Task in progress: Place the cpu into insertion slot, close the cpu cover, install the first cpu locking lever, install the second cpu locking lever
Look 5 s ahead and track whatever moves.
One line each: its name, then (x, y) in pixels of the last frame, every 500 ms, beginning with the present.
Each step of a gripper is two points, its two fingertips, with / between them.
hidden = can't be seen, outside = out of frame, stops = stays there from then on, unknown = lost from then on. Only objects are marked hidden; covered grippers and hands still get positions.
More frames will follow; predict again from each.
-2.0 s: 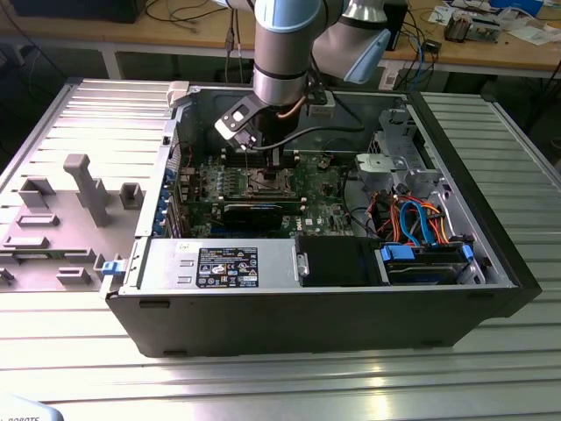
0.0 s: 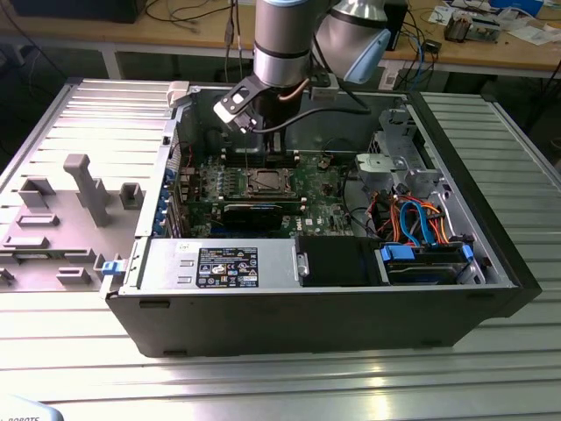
gripper: (270, 167)/(270, 167) (270, 163)/(270, 163) (271, 160)/(271, 160) (271, 157)/(271, 157) stops

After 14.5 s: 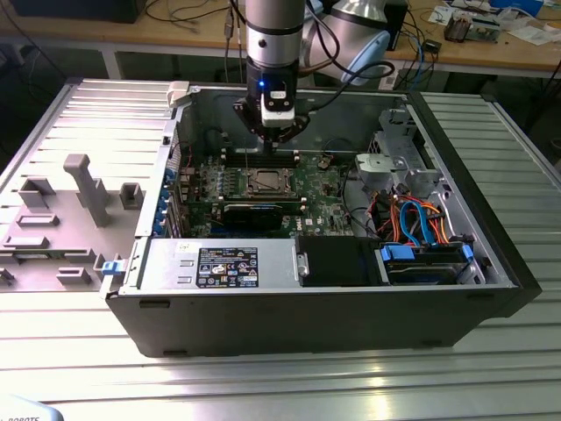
gripper: (270, 155)/(269, 155) (267, 155)/(267, 155) (267, 155)/(266, 155) (266, 156)/(266, 156) (266, 156)/(266, 156) (263, 156)/(263, 156) (262, 157)/(262, 157) (254, 157)/(253, 157) (247, 157)/(246, 157) (240, 156)/(240, 156) (240, 153)/(240, 153)

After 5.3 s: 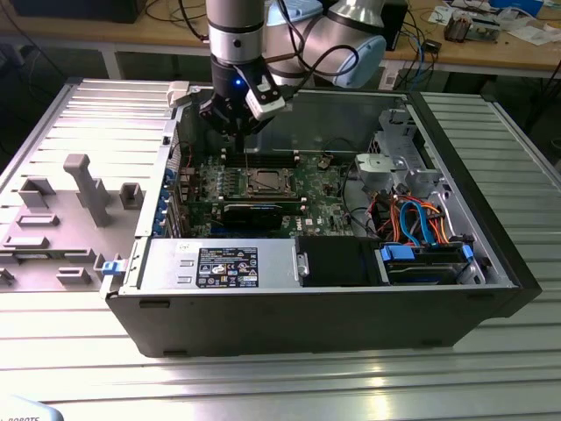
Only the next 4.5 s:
metal CPU locking lever: (246, 153) (246, 153) (246, 153) (247, 153) (252, 155) (260, 159) stops
gripper: (240, 150)/(240, 150) (240, 148)/(240, 148) (241, 148)/(240, 148) (242, 148)/(242, 148) (245, 149)/(244, 149) (246, 149)/(245, 149) (246, 150)/(246, 150) (251, 151)/(251, 151) stops

